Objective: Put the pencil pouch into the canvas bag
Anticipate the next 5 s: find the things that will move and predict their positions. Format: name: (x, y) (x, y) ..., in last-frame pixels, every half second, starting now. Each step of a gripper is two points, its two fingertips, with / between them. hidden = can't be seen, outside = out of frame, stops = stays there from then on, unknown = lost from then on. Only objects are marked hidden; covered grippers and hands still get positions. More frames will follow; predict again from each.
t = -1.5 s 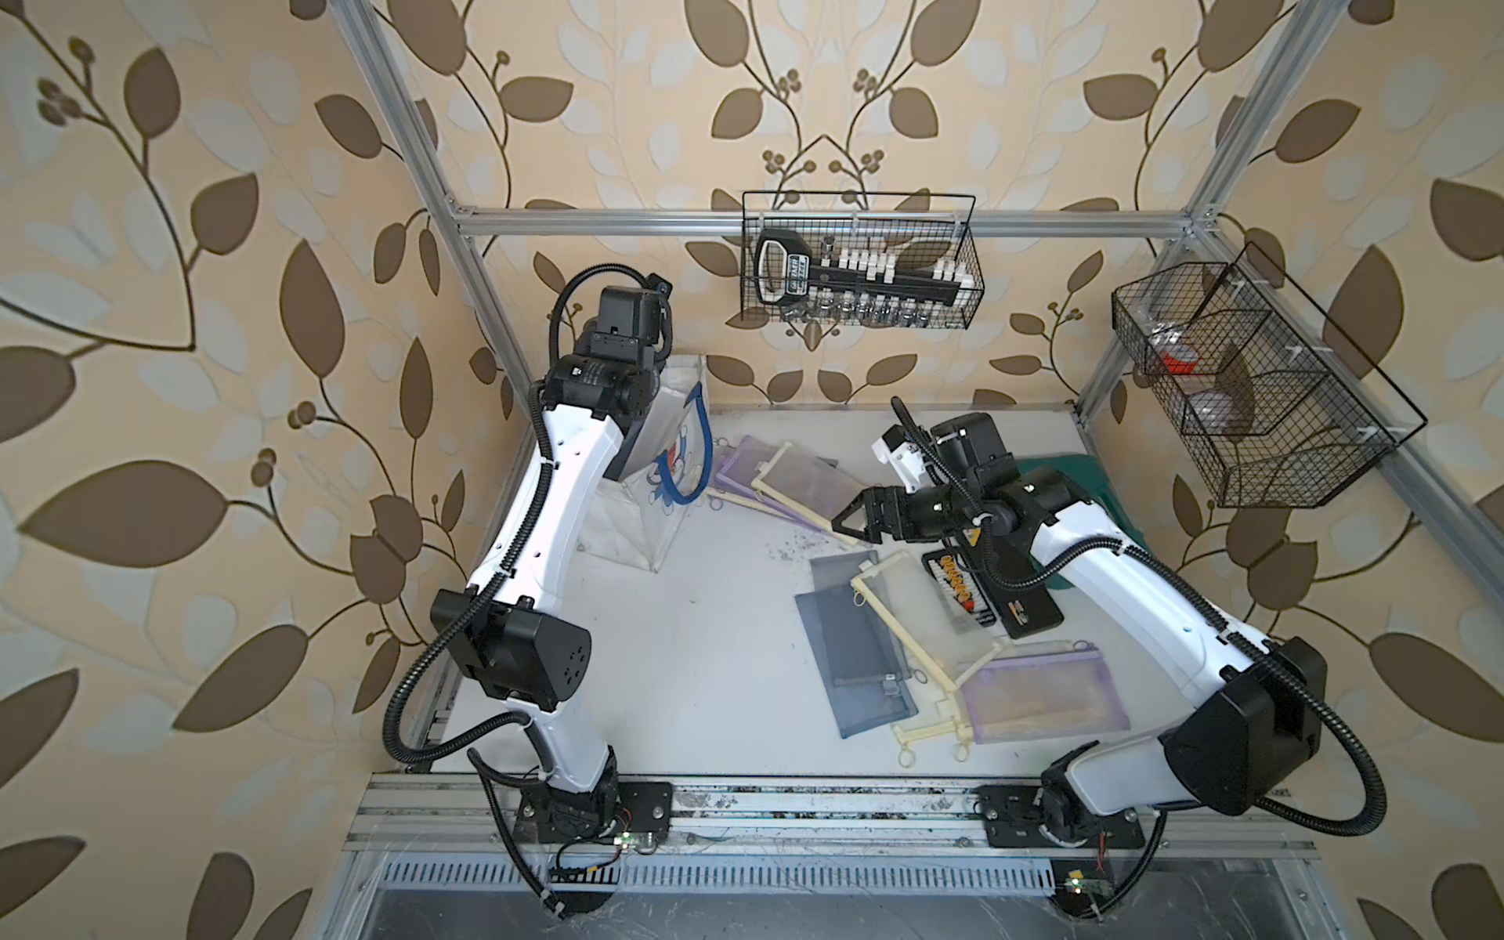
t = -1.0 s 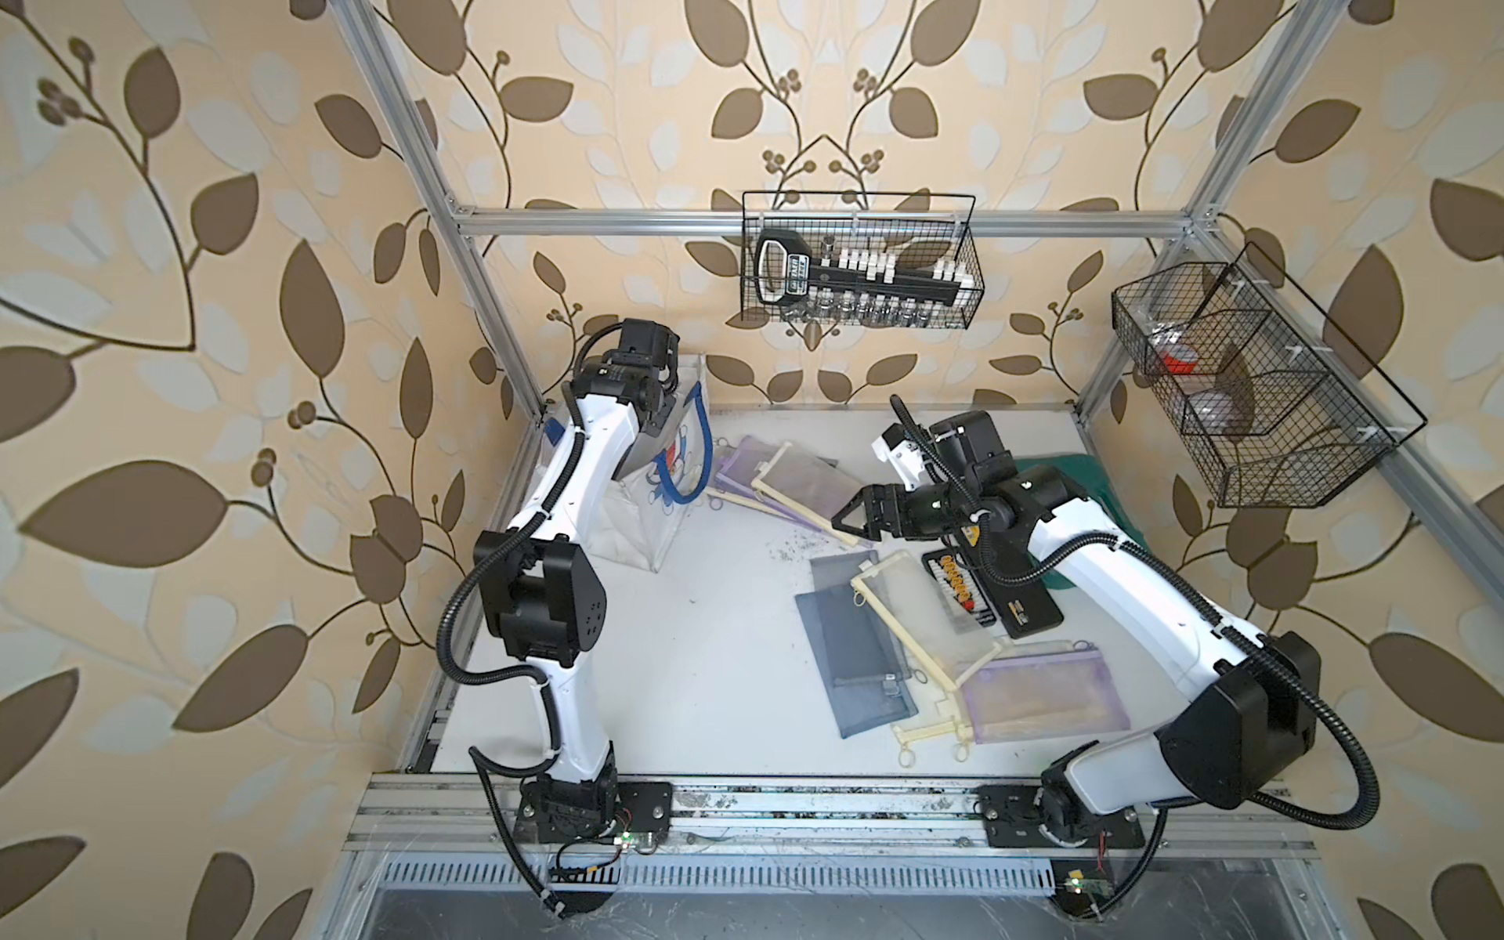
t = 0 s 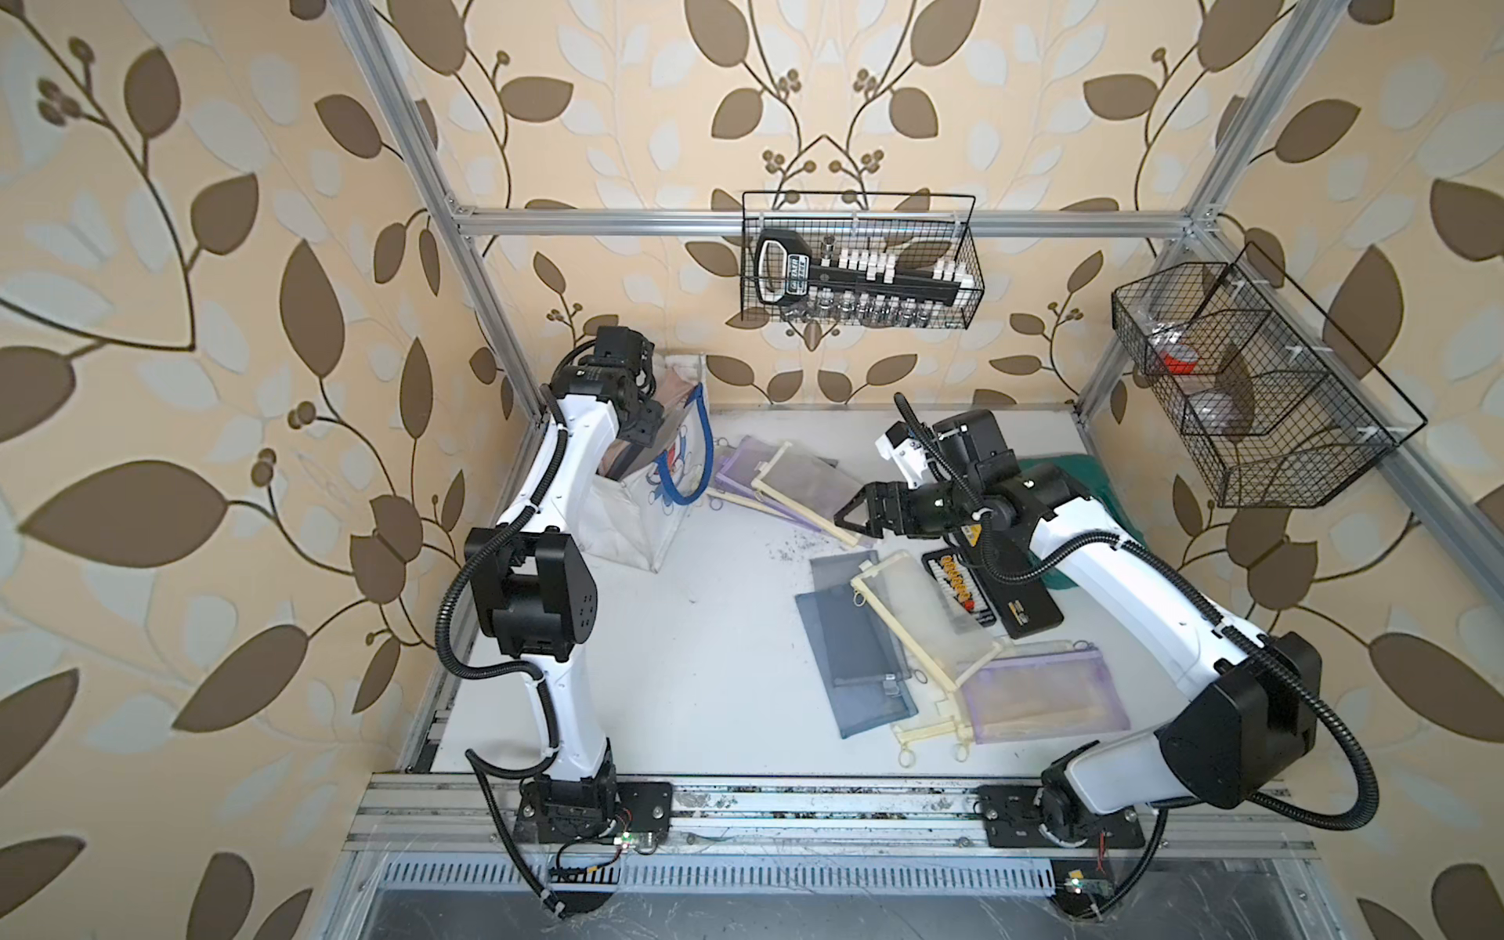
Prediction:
gray mesh pouch: (858, 616) (858, 616) (858, 616) (858, 616) (858, 616) (858, 616) (858, 616) (858, 616) (839, 611) (793, 563) (736, 487)
blue mesh pouch: (855, 660) (855, 660) (855, 660) (855, 660) (855, 660) (855, 660) (855, 660) (855, 660) (836, 660) (823, 660) (823, 660)
robot's left gripper: (608, 418)/(645, 429) (632, 439)/(632, 440) (619, 435)/(620, 435) (622, 459)/(641, 462) (604, 445)/(657, 448) (743, 547)/(803, 568) (804, 634)/(855, 637) (836, 642)/(861, 638) (858, 626)/(858, 626) (835, 577)/(835, 577) (726, 435)/(727, 435)
robot's right gripper: (837, 520)/(878, 523) (837, 519)/(878, 522) (837, 519)/(878, 522) (837, 519)/(878, 522) (845, 529)/(885, 532) (891, 580)/(932, 598) (889, 614)/(928, 639) (874, 620)/(909, 640) (877, 622)/(909, 640) (878, 573)/(916, 590) (856, 534)/(901, 537)

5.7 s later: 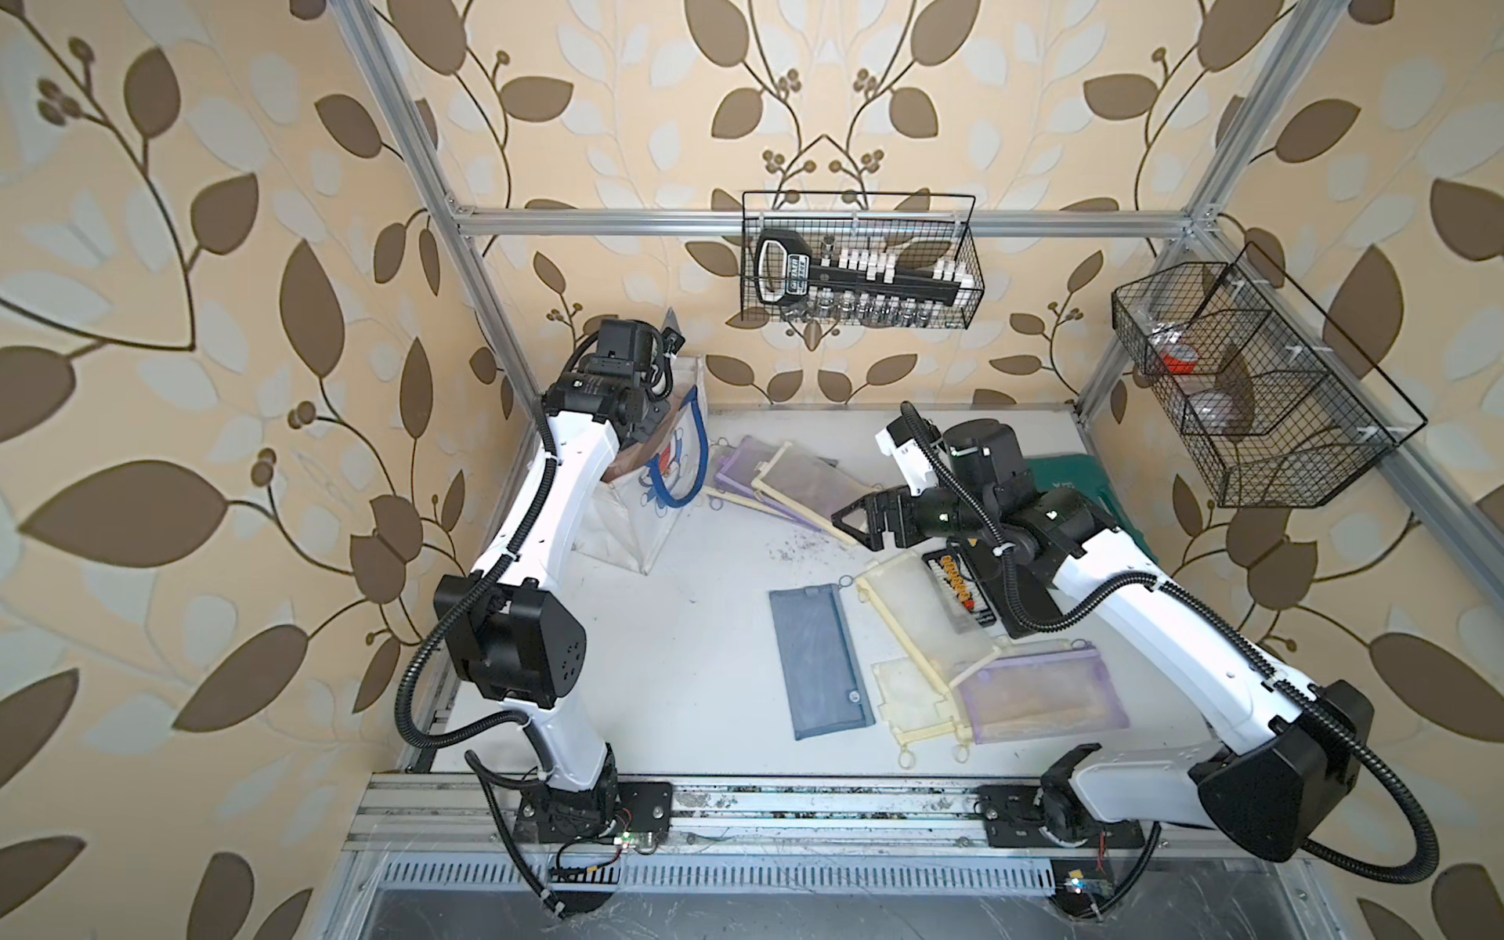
gray mesh pouch: (656, 381) (640, 423) stops
blue mesh pouch: (823, 660) (823, 660) (823, 660) (823, 660) (823, 660) (820, 667) (816, 675) (813, 684) stops
cream-edged translucent pouch: (825, 493) (825, 493) (825, 493) (825, 493) (825, 493) (832, 514) (840, 540) (848, 566) stops
purple mesh pouch: (794, 489) (794, 489) (794, 489) (794, 489) (794, 489) (800, 504) (808, 524) (815, 543) stops
cream-edged translucent pouch: (778, 486) (778, 486) (778, 486) (778, 486) (778, 486) (779, 499) (781, 515) (783, 531) stops
purple mesh pouch: (775, 479) (775, 479) (775, 479) (775, 479) (775, 479) (784, 497) (795, 519) (806, 540) stops
large yellow mesh pouch: (928, 620) (928, 620) (928, 620) (928, 620) (928, 620) (933, 637) (939, 657) (945, 677) stops
robot's left gripper: (629, 403)/(630, 403) (622, 450)/(622, 450) (618, 446)/(636, 453) (605, 441)/(649, 447) (677, 510)/(735, 517) (698, 534)/(751, 534) (701, 539)/(754, 535) (758, 595)/(792, 587) (789, 588)/(812, 579) (804, 582)/(823, 573) (816, 574)/(834, 565)
robot's right gripper: (834, 519)/(878, 506) (826, 514)/(870, 502) (828, 514)/(872, 502) (813, 508)/(860, 502) (796, 482)/(840, 481) (782, 484)/(819, 484) (809, 540)/(842, 540) (849, 537)/(883, 542) (856, 570)/(879, 576) (862, 570)/(864, 571) (851, 573)/(852, 573)

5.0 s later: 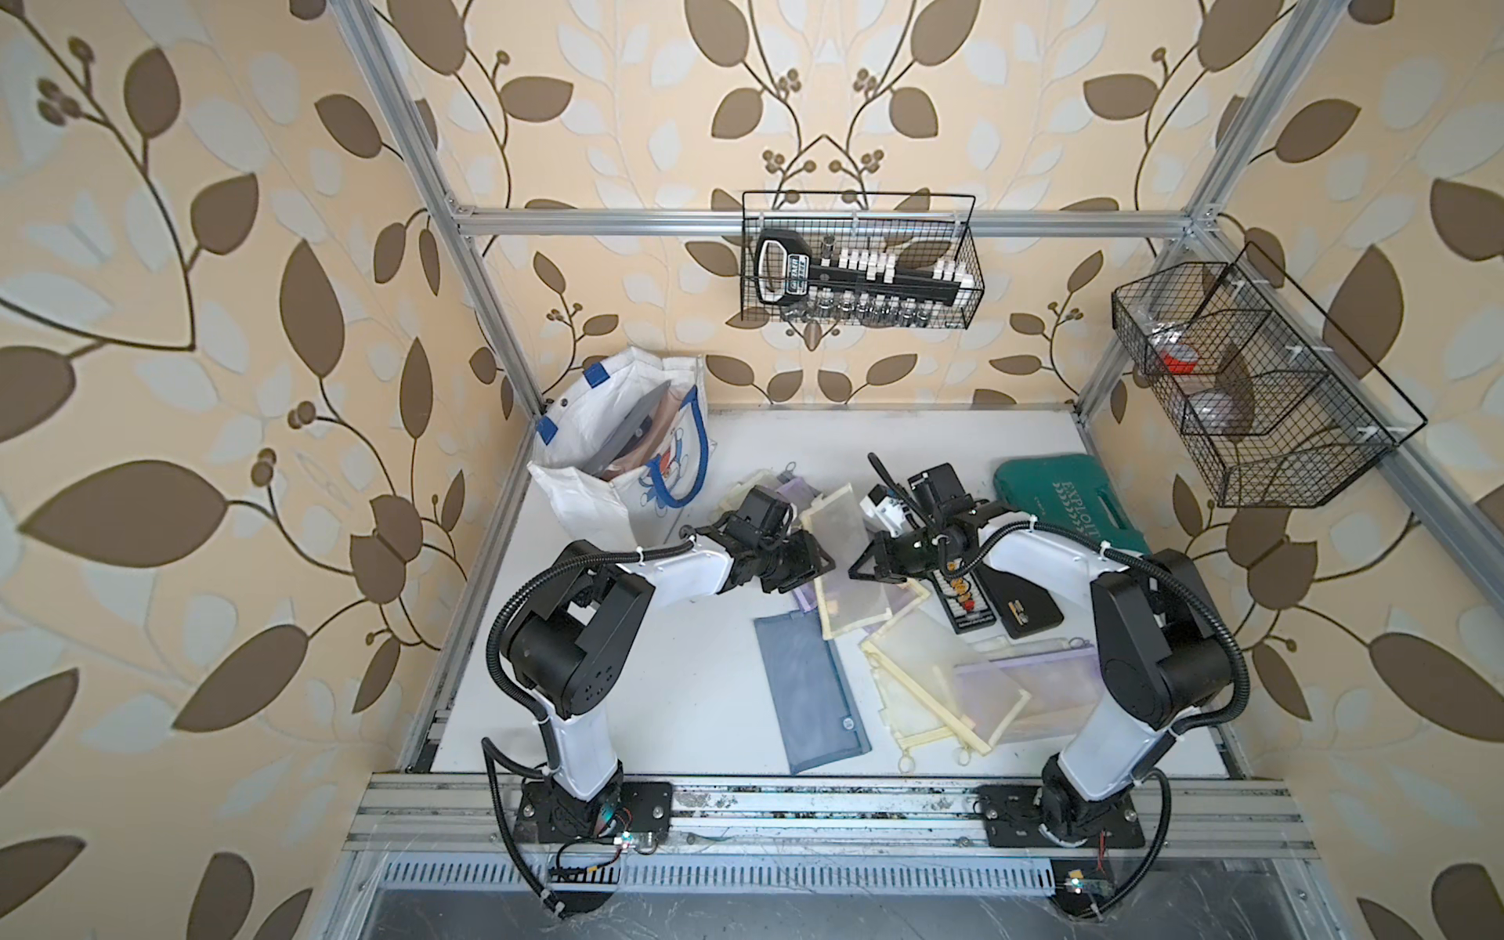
cream-edged translucent pouch: (846, 562) (846, 522) (818, 513) (790, 505) (710, 418) (639, 399) (620, 418) (632, 428) stops
robot's left gripper: (816, 574)/(834, 565) (775, 527)/(802, 509) (771, 514)/(787, 488) (773, 488)/(774, 486) (711, 403)/(712, 403) (636, 375)/(636, 375) (613, 392)/(614, 392) (637, 431)/(637, 431) (621, 425)/(656, 429) (724, 516)/(758, 514) (757, 562)/(777, 555)
robot's right gripper: (851, 573)/(852, 573) (841, 534)/(842, 534) (812, 524)/(812, 523) (802, 518)/(802, 518) (807, 487)/(831, 483) (820, 492)/(856, 482) (827, 482)/(862, 478) (826, 477)/(862, 476) (826, 480)/(863, 481) (813, 507)/(848, 512) (809, 518)/(838, 523)

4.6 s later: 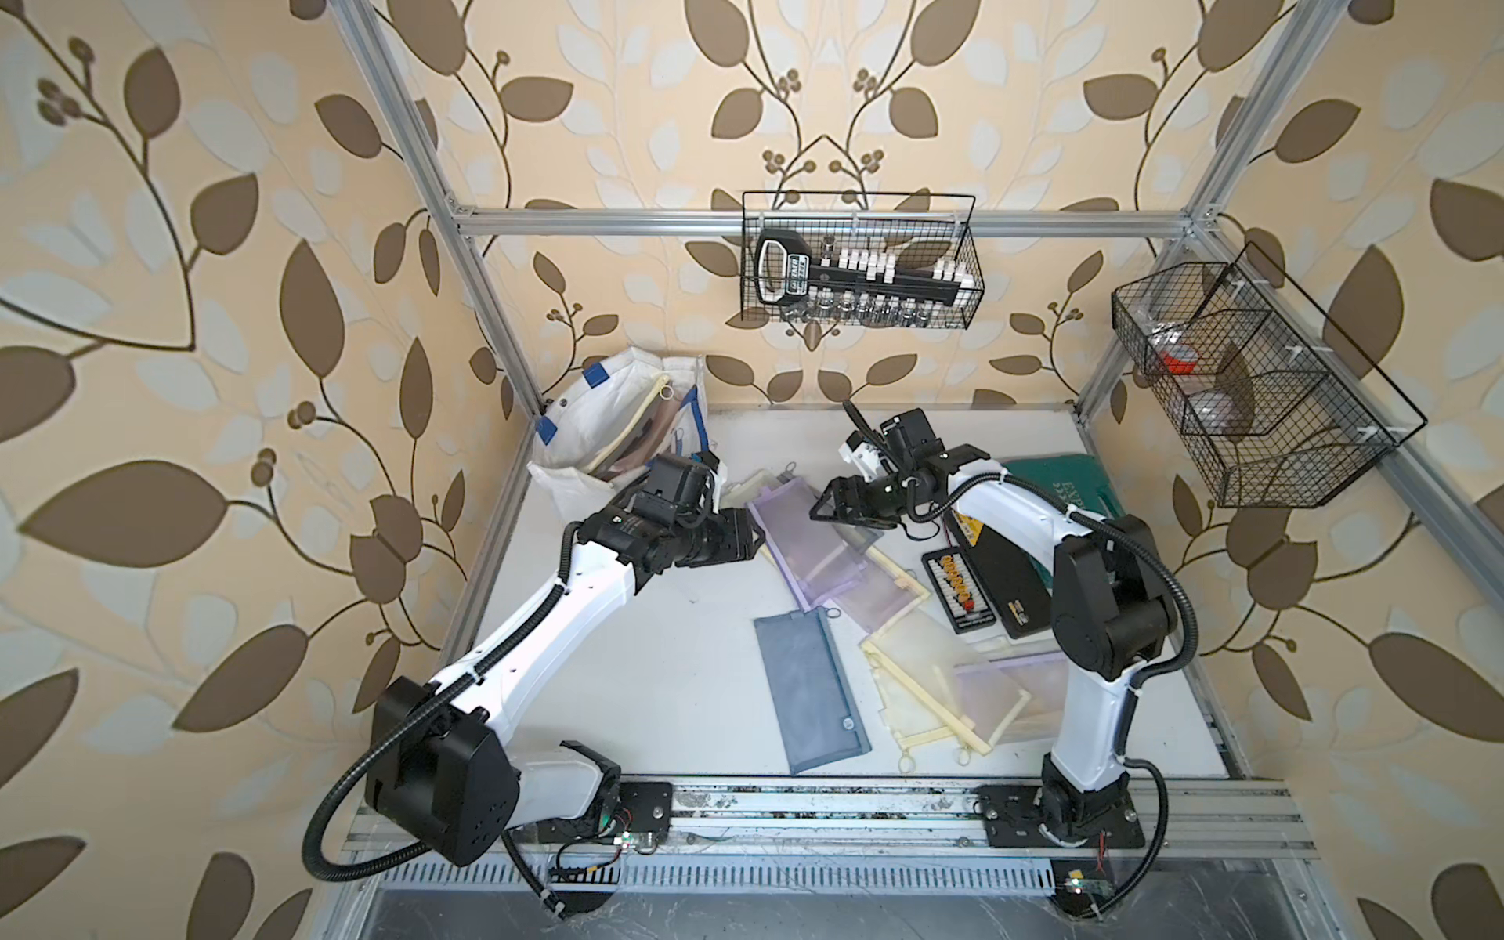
purple mesh pouch: (815, 543) (815, 543) (823, 533) (831, 523) (837, 512) (830, 499) (813, 494) (773, 485) (704, 439) (649, 404) (637, 423)
robot's left gripper: (731, 541)/(763, 536) (761, 569)/(780, 562) (780, 561)/(794, 554) (784, 555)/(796, 549) (769, 540)/(799, 528) (761, 511)/(794, 497) (780, 480)/(790, 472) (754, 480)/(754, 479) (668, 381)/(669, 381) (619, 366)/(619, 367) (628, 427)/(628, 428)
robot's right gripper: (812, 514)/(846, 520) (809, 520)/(838, 524) (809, 527)/(826, 529) (817, 520)/(821, 521) (836, 495)/(837, 495) (831, 480)/(832, 480) (819, 478)/(819, 478) (824, 472)/(836, 476) (832, 474)/(867, 474) stops

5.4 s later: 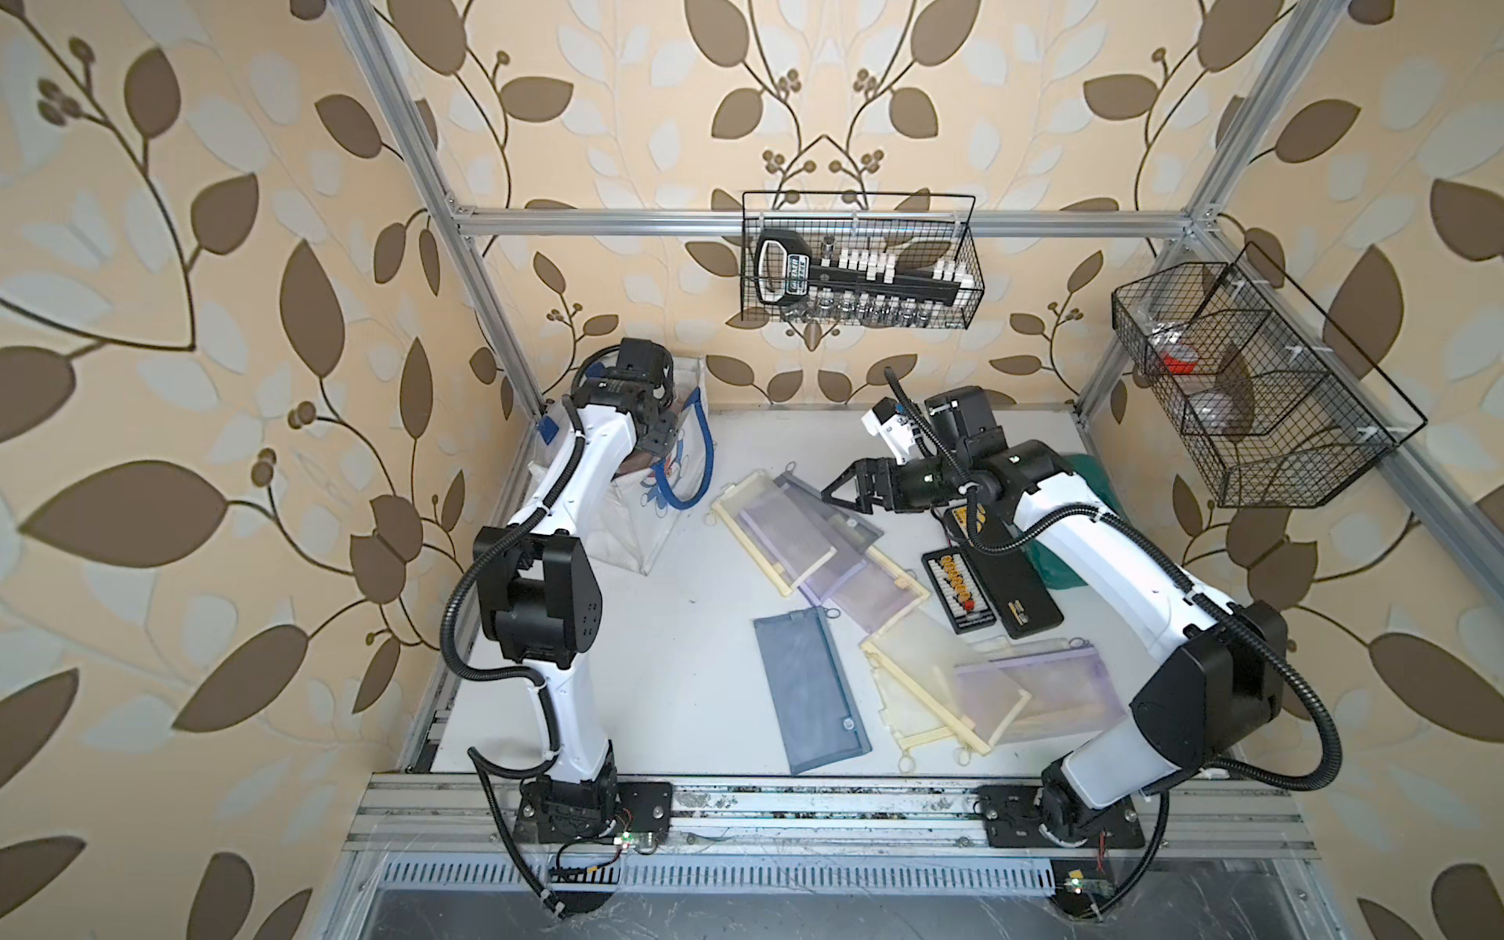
cream-edged translucent pouch: (773, 531) (773, 531) (773, 531) (773, 531) (772, 534) (780, 528) (796, 514) (807, 503) (799, 501) (752, 458) (720, 445)
robot's left gripper: (617, 422)/(658, 437) (660, 461)/(715, 470) (732, 569)/(771, 554) (749, 581)/(782, 562) (766, 566)/(790, 551) (757, 568)/(788, 547) (766, 541)/(791, 511) (778, 495)/(790, 469) (773, 481)/(773, 480) (732, 434)/(732, 434) (654, 381)/(655, 382)
robot's right gripper: (824, 496)/(861, 497) (805, 516)/(842, 518) (796, 516)/(826, 519) (791, 522)/(812, 524) (786, 539)/(794, 539) (797, 530)/(798, 530) (812, 501)/(812, 500) (812, 514)/(813, 513) (812, 506)/(812, 506) (810, 510)/(834, 502) (814, 510)/(847, 500)

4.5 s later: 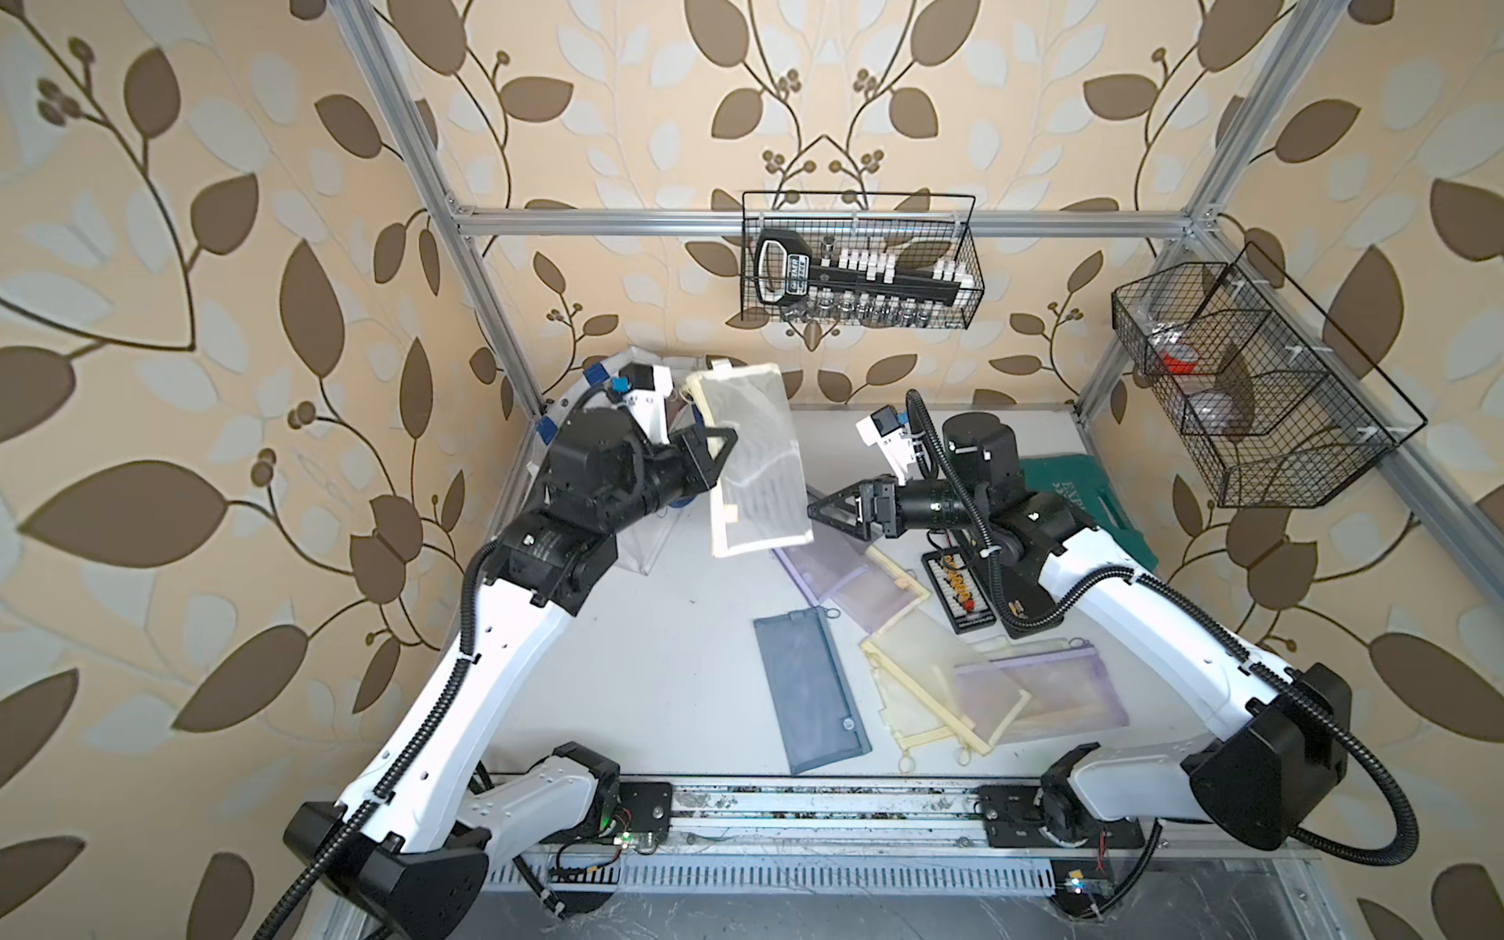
cream-edged translucent pouch: (752, 458) (720, 445) (688, 432) (656, 418) (646, 424) (636, 429) stops
purple mesh pouch: (806, 540) (806, 540) (806, 540) (806, 540) (806, 540) (806, 540) (806, 540) (806, 540) (806, 540) (808, 536) (827, 489)
robot's left gripper: (732, 435)/(732, 434) (654, 381)/(655, 382) (618, 349)/(619, 350) (616, 398)/(616, 398) (627, 414)/(649, 425) (604, 404)/(645, 410) (650, 466)/(688, 463) (748, 588)/(780, 578) (759, 574)/(781, 560) (780, 555)/(795, 544) (769, 531)/(803, 512)
robot's right gripper: (810, 510)/(834, 502) (814, 509)/(847, 500) (820, 508)/(854, 500) (818, 506)/(851, 502) (818, 497)/(851, 493) (820, 499)/(854, 498) (829, 521)/(866, 526) (813, 527)/(844, 530) (813, 540)/(833, 542) (813, 543)/(815, 544) (823, 492)/(824, 492)

